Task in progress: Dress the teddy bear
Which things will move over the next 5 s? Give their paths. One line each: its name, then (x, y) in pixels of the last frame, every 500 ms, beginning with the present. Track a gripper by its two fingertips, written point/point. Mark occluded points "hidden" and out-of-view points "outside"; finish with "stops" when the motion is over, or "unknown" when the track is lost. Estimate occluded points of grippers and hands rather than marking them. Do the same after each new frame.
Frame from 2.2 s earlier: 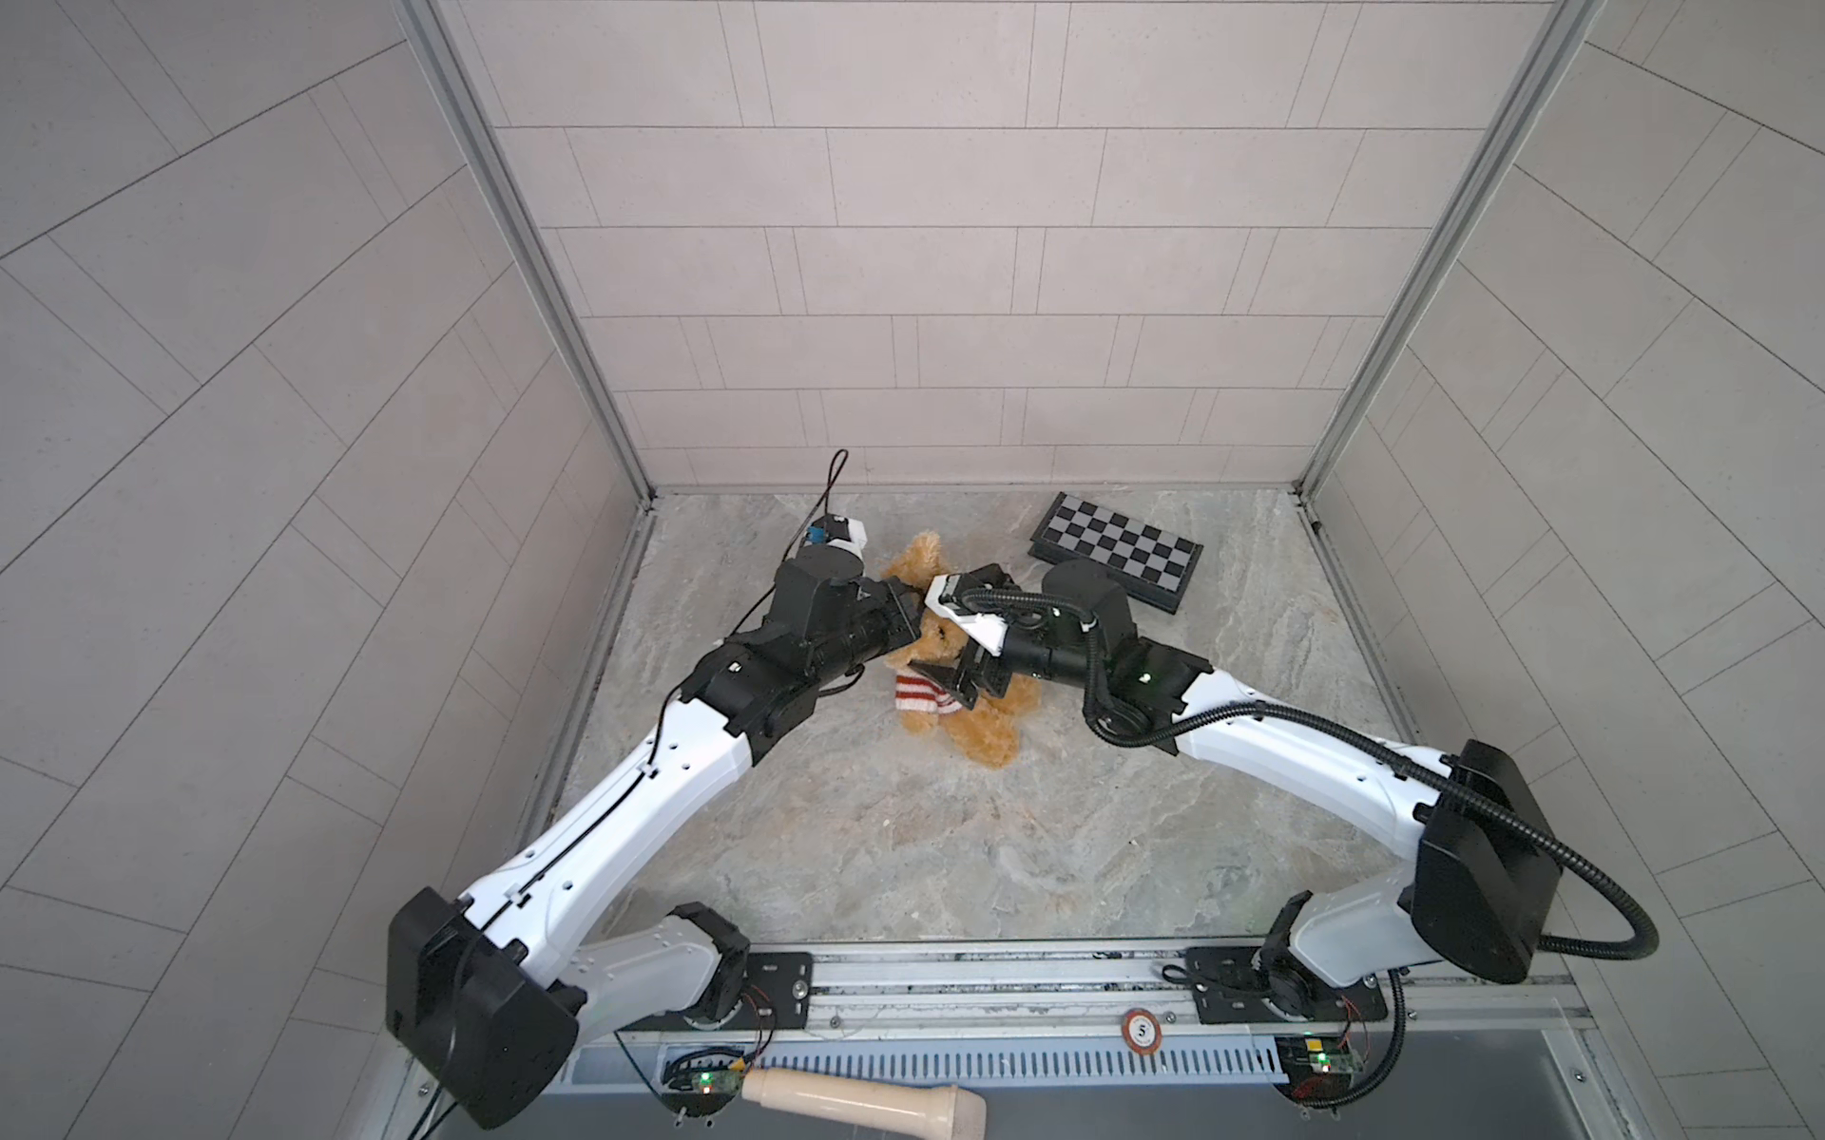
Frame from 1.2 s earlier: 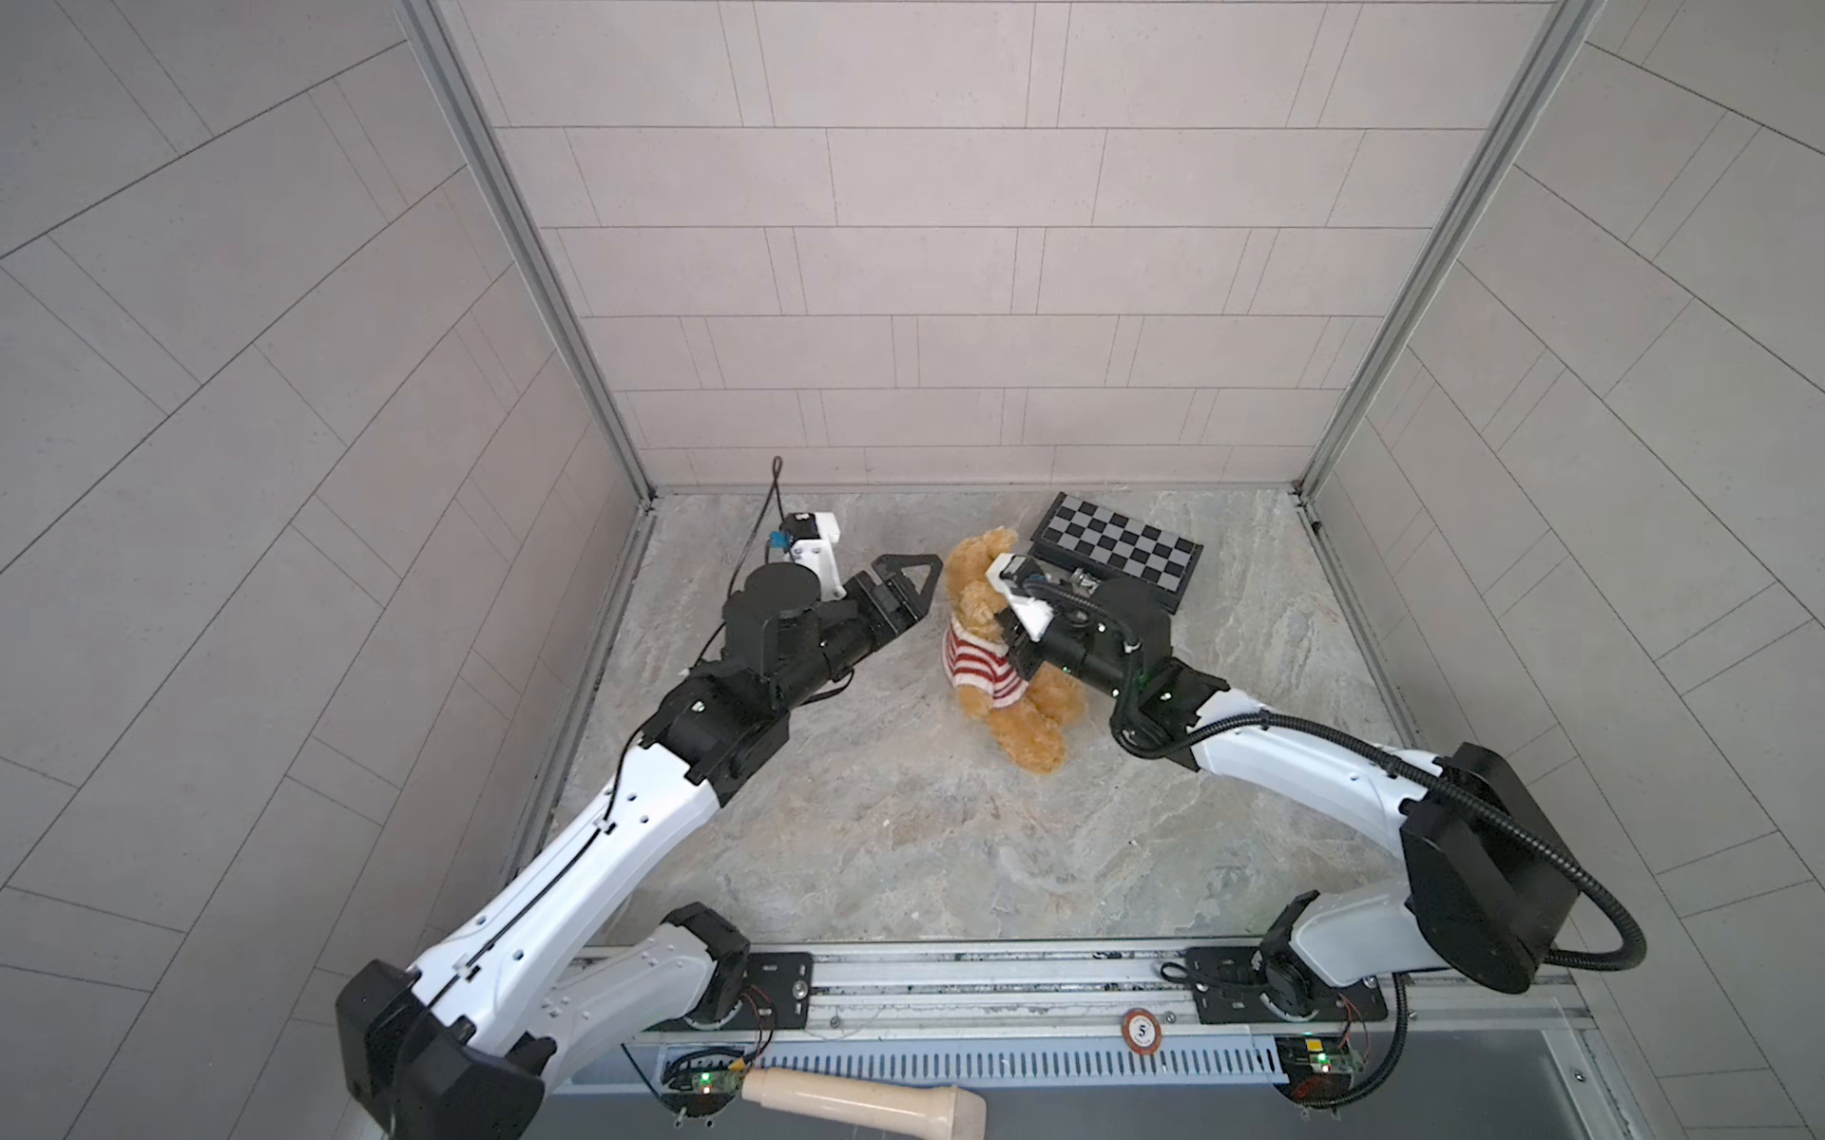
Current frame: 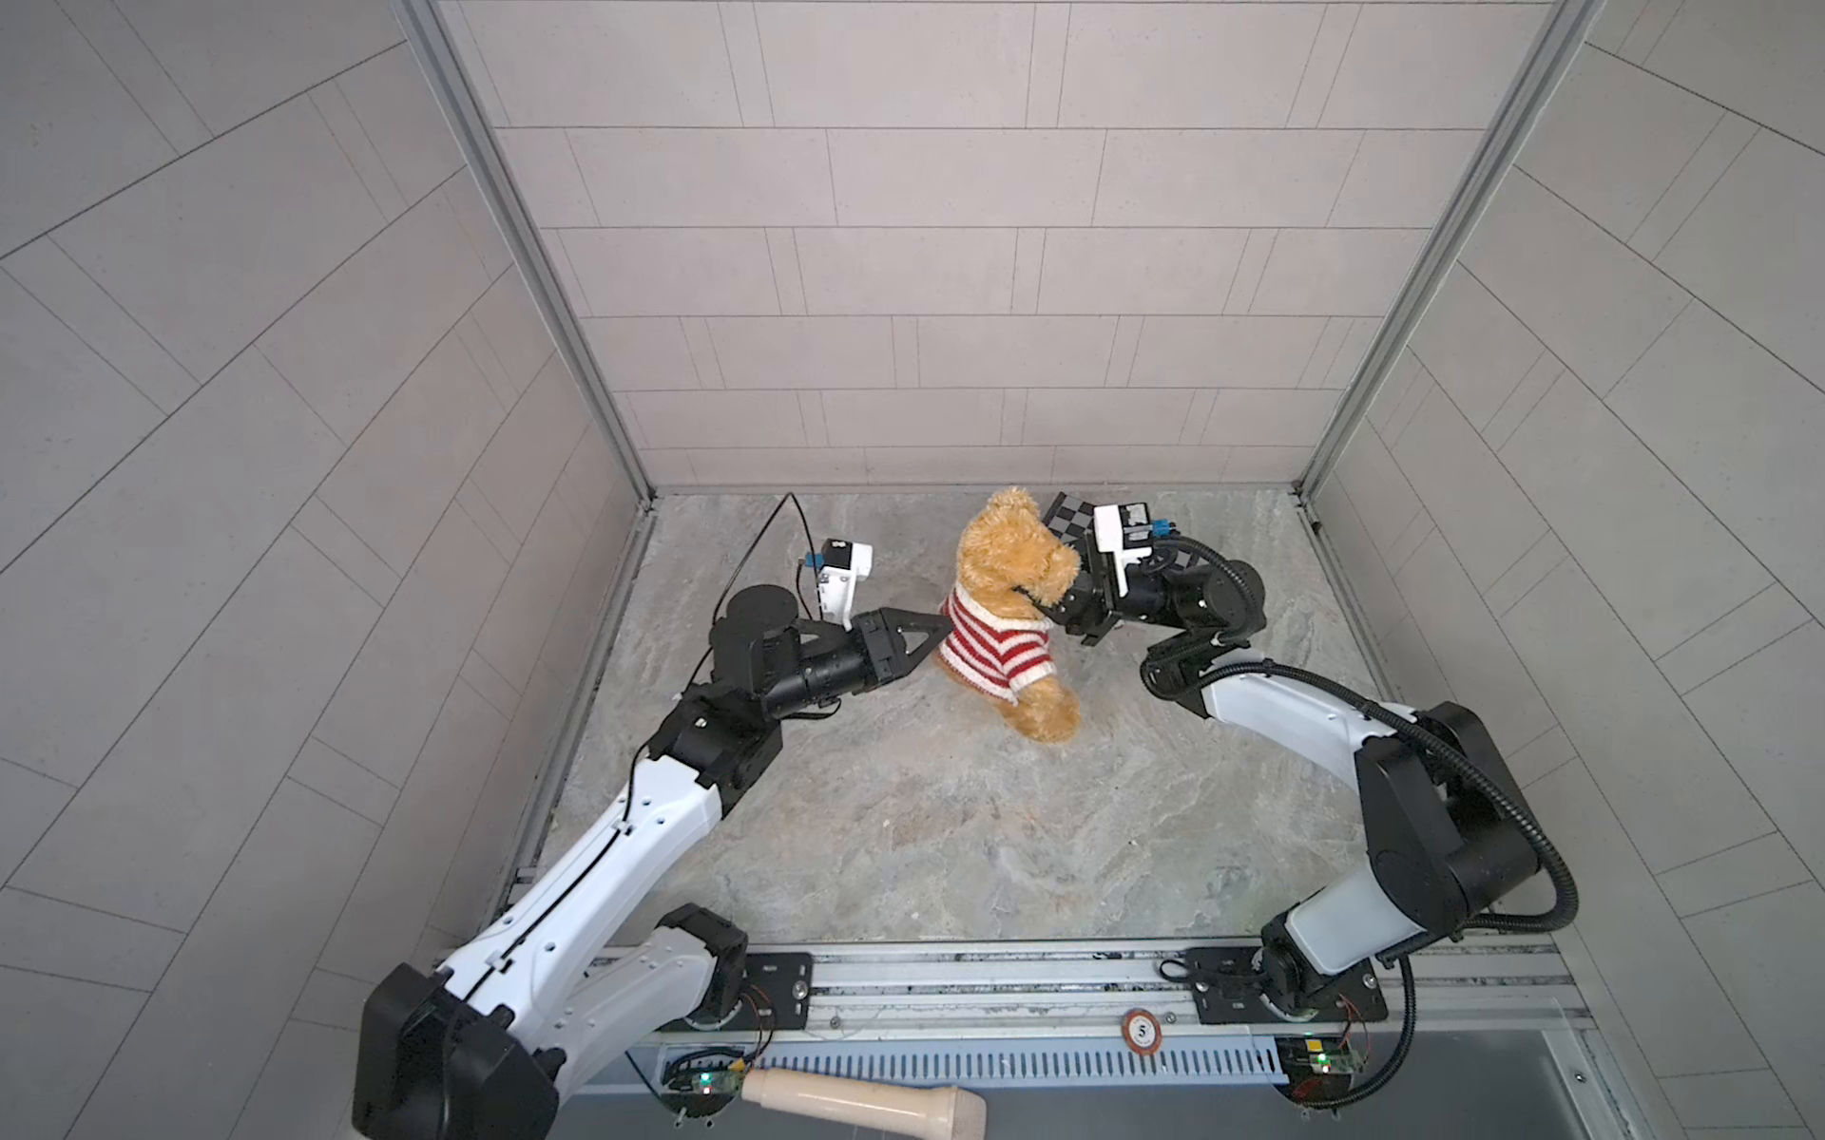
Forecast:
left gripper: (950, 618)/(947, 630) (947, 621)/(944, 632) (933, 640)/(930, 649) (910, 664)/(907, 673) (935, 664)/(932, 673) (915, 650)/(912, 658) (958, 650)/(955, 658) (969, 647)/(967, 655) (978, 647)/(975, 656) (968, 665)/(965, 674) (979, 669)/(976, 678)

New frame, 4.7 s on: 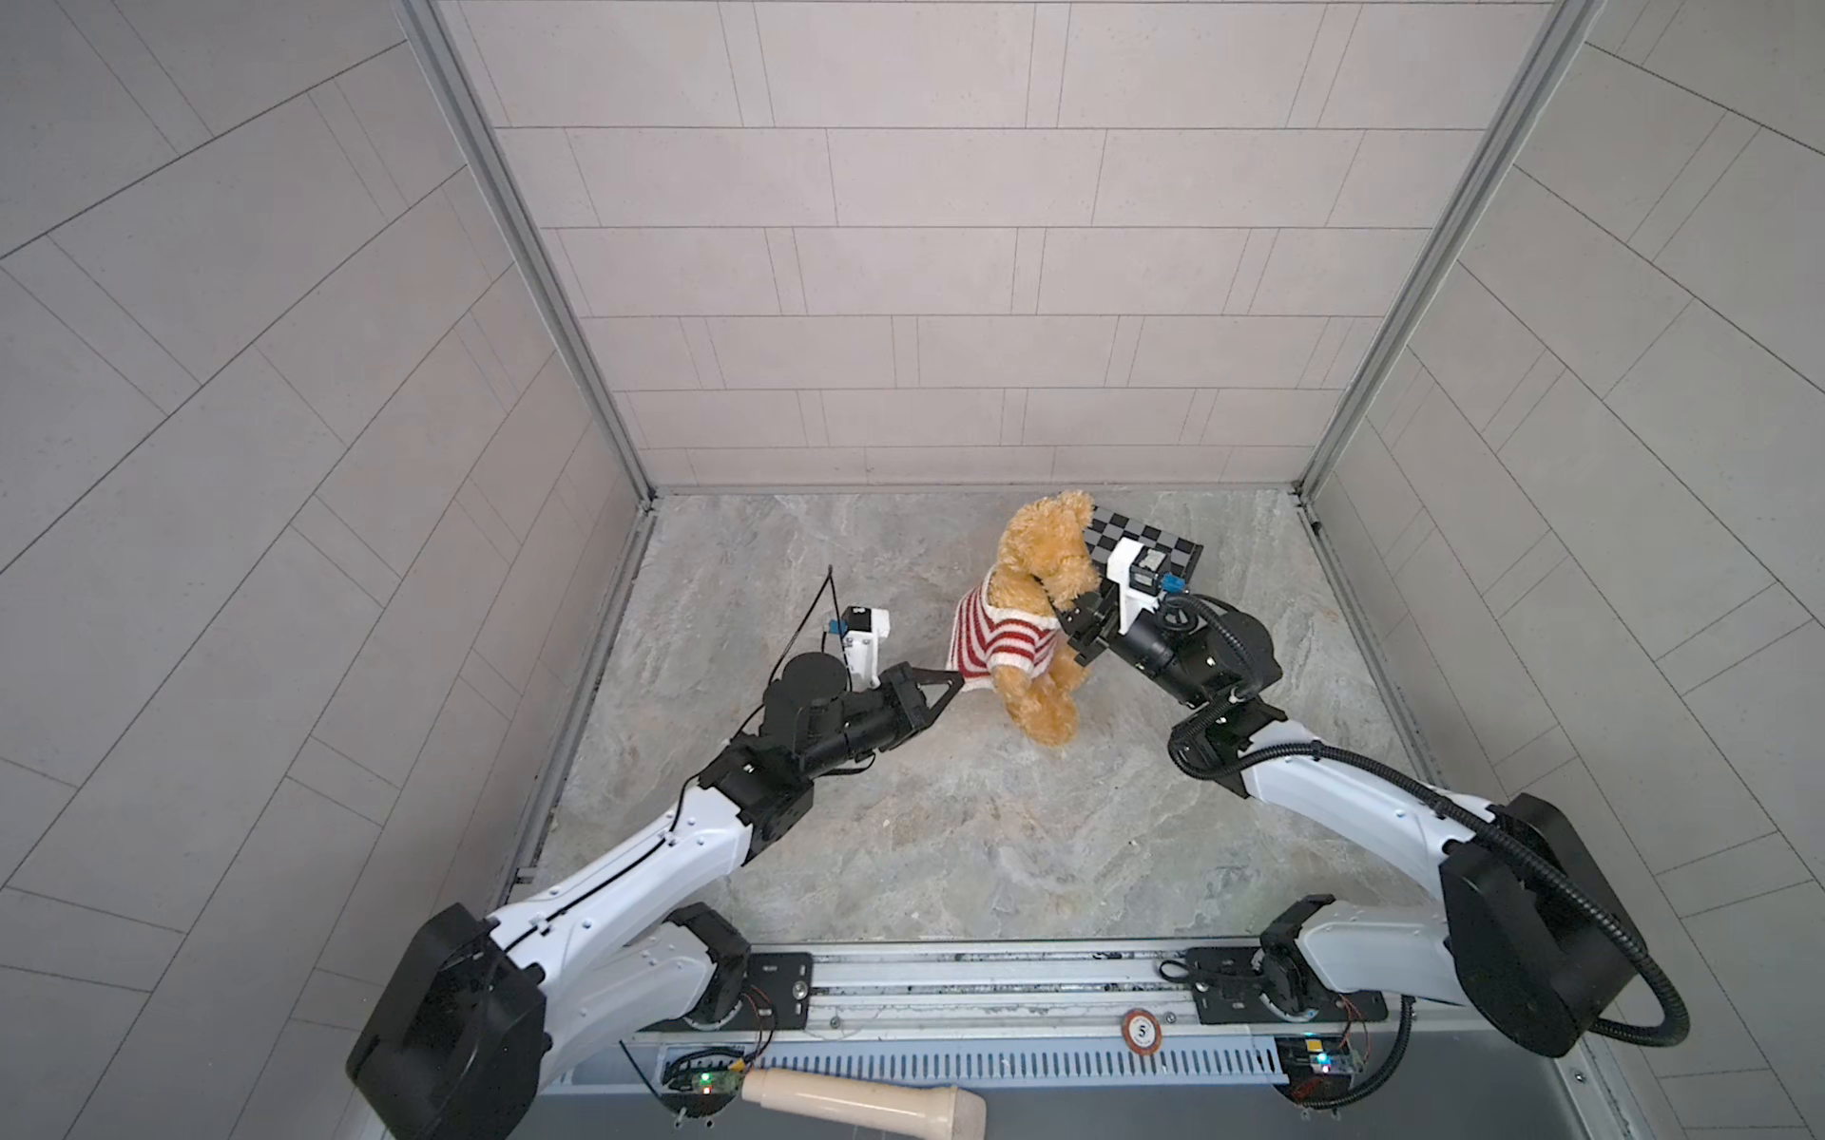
tan teddy bear: (1035, 610) (1032, 601) (1020, 619) (1013, 644) (1011, 642) (1015, 628) (1019, 615) (1018, 617) (1013, 628) (1031, 623) (1032, 636)
red and white striped sweater: (1004, 636) (1001, 633) (1004, 678) (1009, 709) (1010, 707) (1012, 694) (1014, 681) (1009, 671) (997, 663) (1014, 630) (1017, 638)
left gripper: (964, 673)/(961, 681) (990, 667)/(987, 675) (919, 661)/(916, 670) (936, 667)/(933, 678) (941, 669)/(938, 683) (940, 683)/(937, 695) (939, 696)/(936, 708) (934, 701)/(932, 713) (928, 701)/(928, 715) (875, 666)/(937, 689) (952, 617)/(1001, 645)
right gripper: (1055, 616)/(1067, 601) (1052, 604)/(1067, 593) (1064, 629)/(1069, 609) (1068, 645)/(1061, 622) (1066, 641)/(1058, 619) (1064, 627)/(1059, 606) (1062, 613)/(1060, 592) (1048, 607)/(1050, 588) (1028, 607)/(1033, 590) (1023, 583)/(1026, 565) (1017, 598)/(1020, 578)

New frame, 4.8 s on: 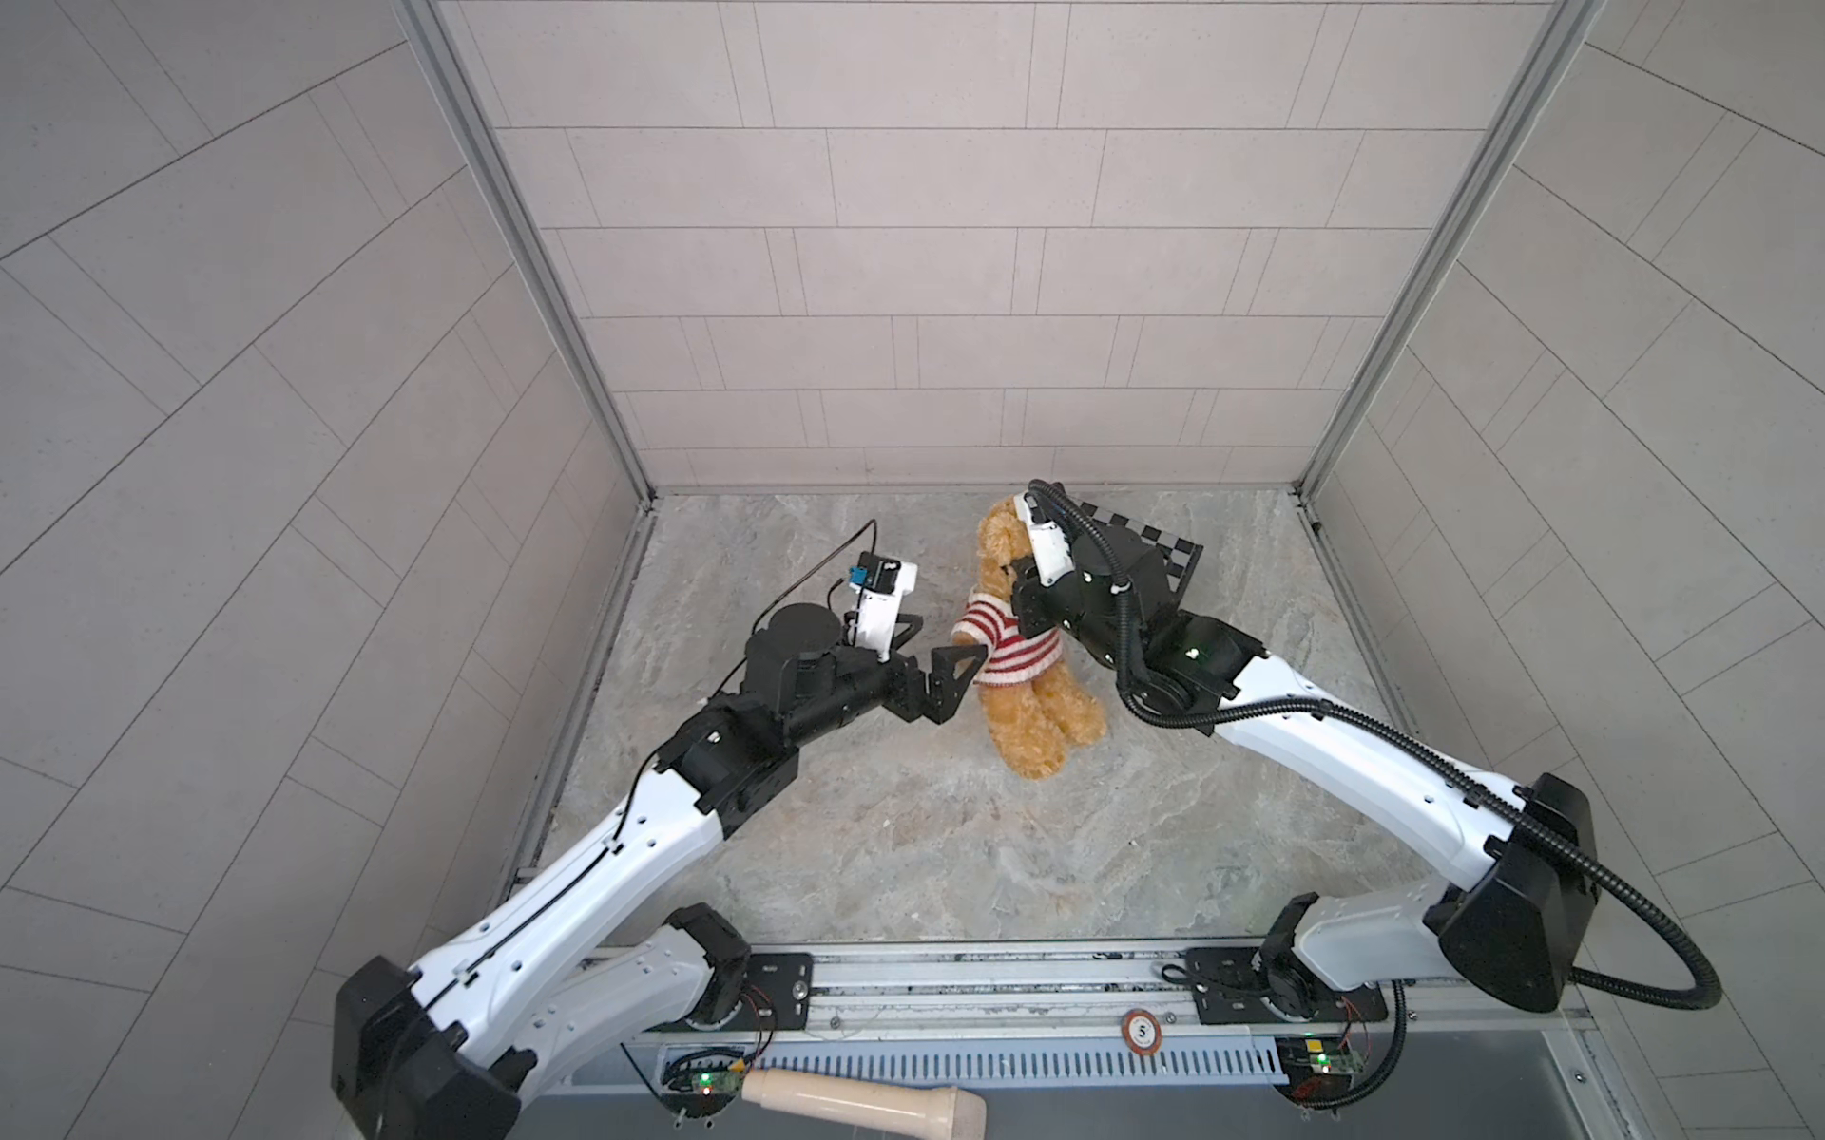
tan teddy bear: (1027, 636) (1041, 636) (1030, 638) (1033, 636) (1020, 651) (1000, 670) (997, 664) (1001, 671) (1009, 691) (1004, 674) (998, 667)
red and white striped sweater: (1009, 638) (1028, 638) (1019, 641) (1020, 644) (1008, 661) (991, 681) (987, 676) (988, 681) (992, 697) (1000, 682) (996, 678)
left gripper: (927, 621)/(987, 653) (991, 609)/(1022, 634) (999, 614)/(1027, 634) (998, 616)/(1018, 633) (972, 627)/(990, 647) (939, 640)/(958, 665) (936, 640)/(952, 659) (939, 636)/(957, 668) (941, 620)/(971, 696) (938, 584)/(980, 669) (967, 560)/(1026, 616)
right gripper: (1012, 596)/(1015, 576) (1024, 600)/(1027, 580) (1022, 601)/(1025, 581) (1019, 601)/(1021, 581) (1044, 638)/(1052, 584) (1078, 683)/(1090, 586) (1084, 716)/(1089, 592) (1059, 700)/(1084, 616) (1063, 704)/(1084, 669) (1048, 680)/(1065, 662) (1028, 670)/(1045, 653)

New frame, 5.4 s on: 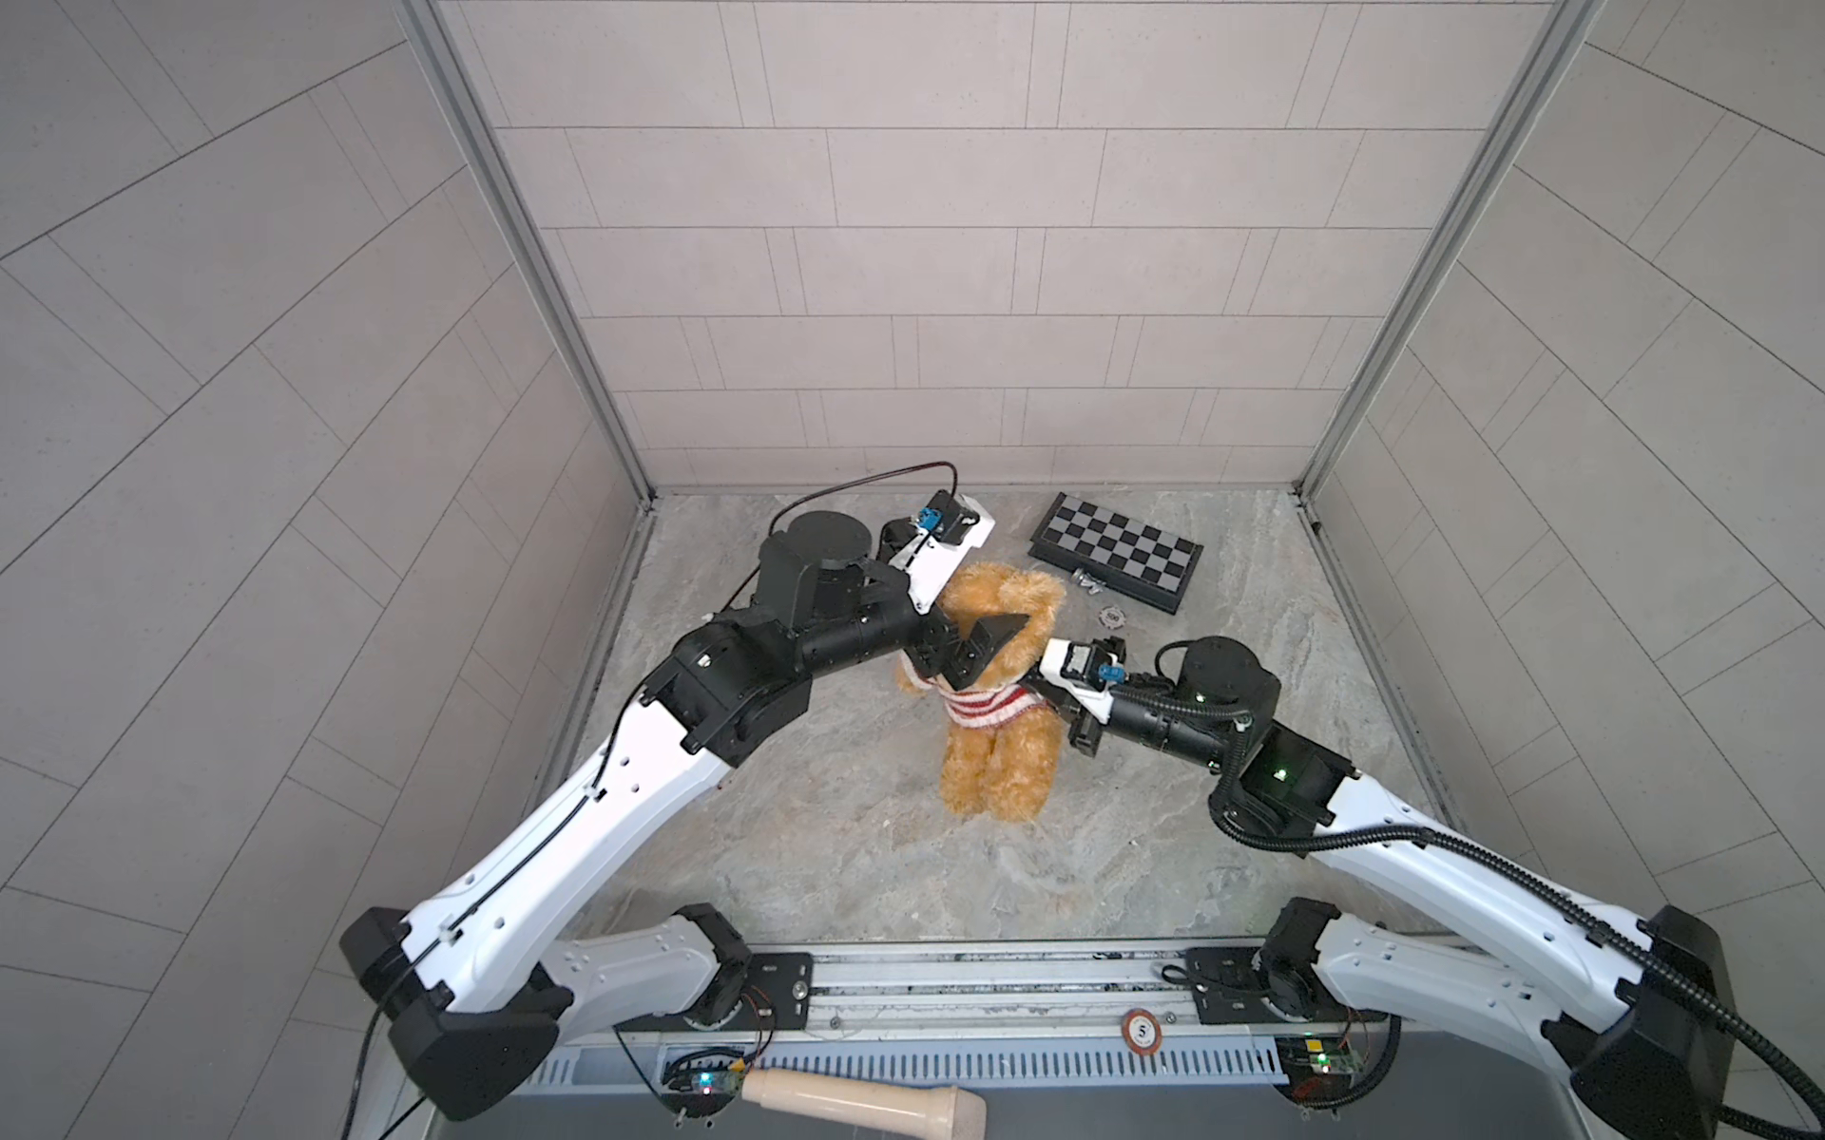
tan teddy bear: (995, 681) (995, 684) (977, 675) (974, 650) (966, 638) (964, 637) (961, 636) (954, 636) (948, 636) (945, 647) (947, 676)
red and white striped sweater: (987, 690) (990, 693) (979, 682) (980, 658) (974, 646) (969, 644) (964, 641) (956, 642) (948, 643) (942, 653) (938, 674)
left gripper: (972, 570)/(1029, 618) (981, 590)/(995, 610) (946, 576)/(963, 593) (926, 566)/(947, 580) (912, 560)/(937, 572) (908, 555)/(934, 565) (904, 550)/(930, 559) (903, 550)/(927, 559) (902, 550)/(925, 559) (908, 555)/(929, 565) (926, 569)/(943, 580)
right gripper: (1024, 681)/(1041, 664) (1024, 681)/(1041, 664) (1021, 689)/(1042, 635) (1024, 673)/(1069, 635) (1035, 660)/(1069, 642) (1035, 655)/(1066, 629) (1035, 650)/(1064, 616) (1027, 649)/(1056, 615) (1020, 648)/(1048, 613) (1042, 626)/(1074, 595) (1110, 573)/(1150, 550)

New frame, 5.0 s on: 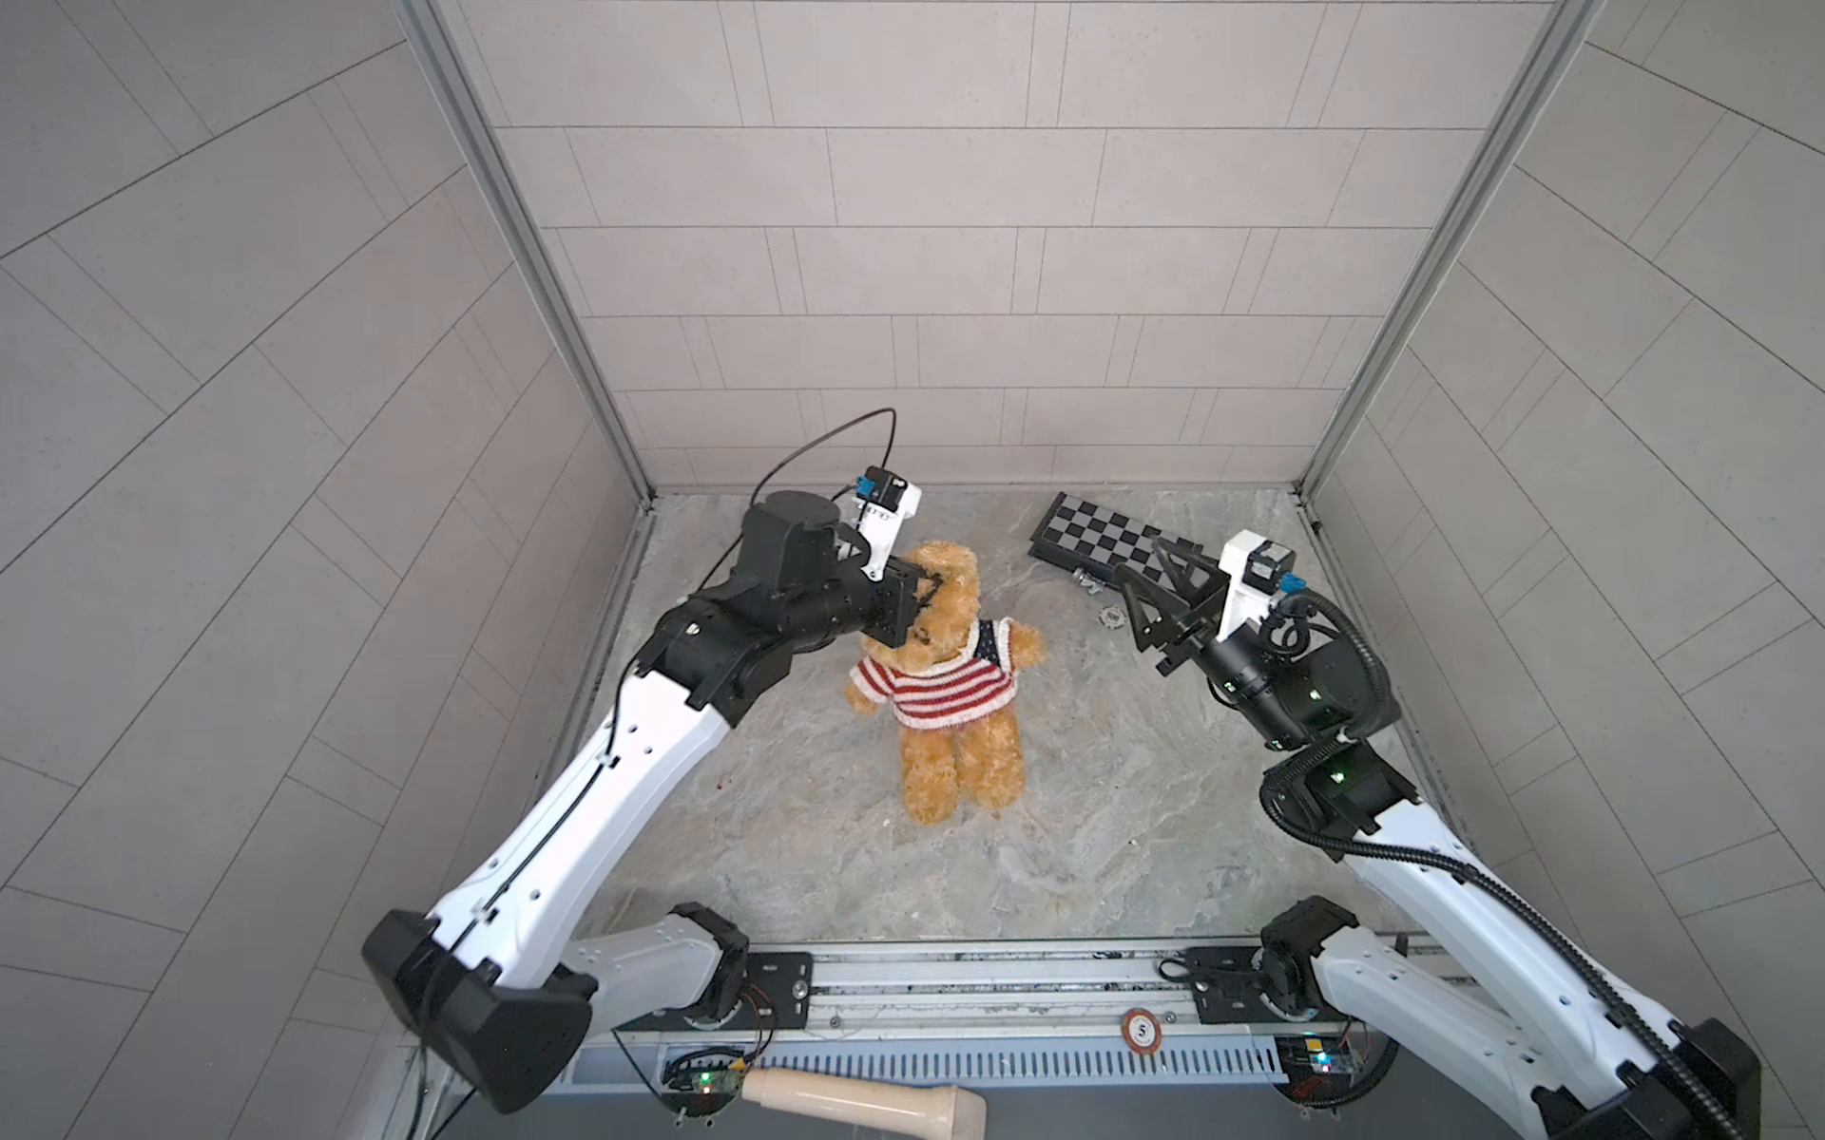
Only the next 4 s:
tan teddy bear: (947, 678) (1012, 750) (1027, 764) (998, 754) (996, 740) stops
red and white striped sweater: (938, 675) (1007, 747) (1021, 764) (1001, 754) (999, 740) stops
left gripper: (927, 570)/(944, 581) (992, 627)/(1012, 650) (1021, 641)/(1038, 670) (982, 613)/(1002, 643) (827, 616)/(893, 620) (710, 621)/(809, 607) (701, 627)/(794, 616) stops
right gripper: (1115, 570)/(1155, 547) (1112, 598)/(1161, 579) (1109, 598)/(1158, 581) (1112, 600)/(1162, 583) (1160, 620)/(1227, 613) (1192, 636)/(1273, 636) stops

